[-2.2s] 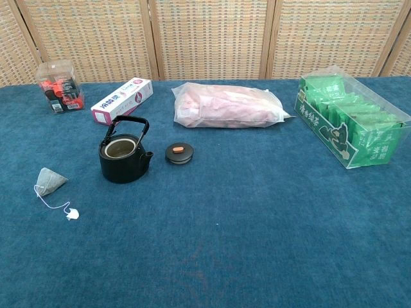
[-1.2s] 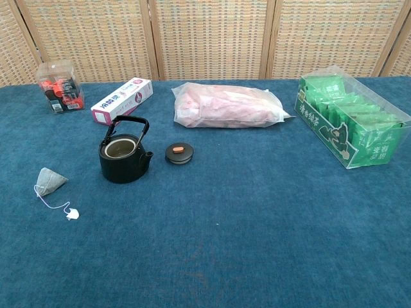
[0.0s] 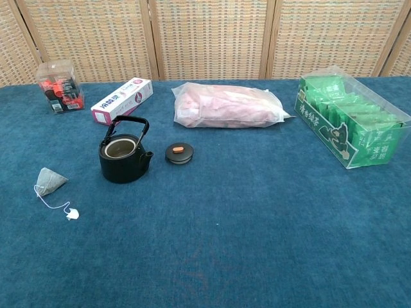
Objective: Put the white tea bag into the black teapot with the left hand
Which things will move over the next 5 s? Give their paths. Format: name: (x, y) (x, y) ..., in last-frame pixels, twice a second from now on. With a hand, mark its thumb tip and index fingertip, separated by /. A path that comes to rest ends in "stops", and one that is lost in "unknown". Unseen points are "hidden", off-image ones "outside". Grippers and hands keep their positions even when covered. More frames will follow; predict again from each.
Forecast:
left five-fingered robot hand: outside (10, 190)/(28, 174) (33, 204)/(51, 189) (54, 213)/(64, 196) (64, 217)/(73, 201) (72, 219)/(80, 204) (73, 219)/(79, 210) (73, 214)/(79, 212) (72, 216)/(76, 215) (69, 214)/(72, 214) (66, 181)/(69, 182)

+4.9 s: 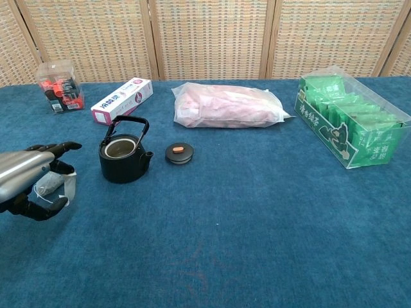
white pyramid tea bag: (51, 183) (66, 190) (110, 163) (86, 140) (93, 151) (101, 130) (127, 134) (123, 136) (118, 143) stops
left five-fingered robot hand: (67, 199)/(69, 200) (63, 131)/(66, 132) (67, 84)/(71, 86) (81, 61)/(85, 62) (90, 65)/(93, 67) (94, 58)/(97, 60) (101, 50)/(104, 53) (100, 64)/(103, 66) (86, 85)/(89, 87) (75, 124)/(79, 126) (74, 161)/(80, 158)

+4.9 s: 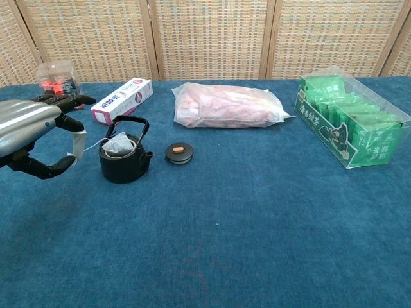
white pyramid tea bag: (118, 144) (118, 145) (118, 145) (118, 145) (118, 145) (119, 146) (120, 146) (118, 149) (116, 151) stops
left five-fingered robot hand: (74, 157)/(78, 159) (69, 166)/(86, 145) (64, 148)/(86, 131) (64, 134)/(95, 133) (81, 139)/(109, 138) (89, 148)/(114, 146) (92, 146)/(118, 144) (94, 145)/(120, 143) (97, 150)/(121, 148) (82, 145)/(111, 141) (49, 119)/(87, 112)

